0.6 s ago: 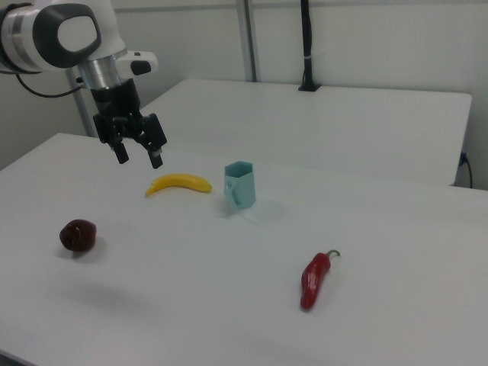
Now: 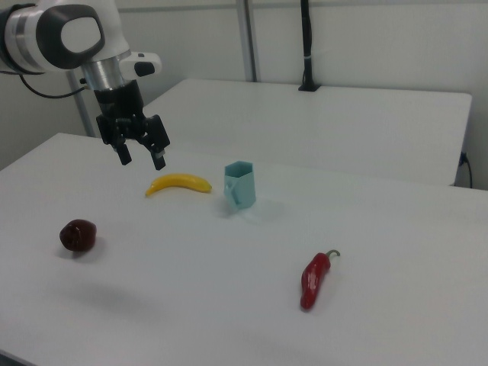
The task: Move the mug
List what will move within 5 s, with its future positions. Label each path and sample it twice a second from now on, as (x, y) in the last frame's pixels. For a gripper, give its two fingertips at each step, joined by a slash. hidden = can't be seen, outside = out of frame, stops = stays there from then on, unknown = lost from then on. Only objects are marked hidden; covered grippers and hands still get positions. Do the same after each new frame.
light blue mug: (239, 185) (239, 185) (239, 185) (239, 185) (239, 185) (239, 182) (233, 185) (213, 205) (193, 225) (188, 234) (186, 240)
gripper: (160, 168)/(129, 164) (176, 163)/(143, 158) (215, 170)/(183, 166) (240, 190)/(212, 185) (244, 200)/(219, 195) (236, 200)/(229, 198) (233, 186)/(226, 184) (209, 196)/(202, 194) (182, 242)/(174, 239) (180, 250)/(173, 247) (179, 256)/(171, 253)

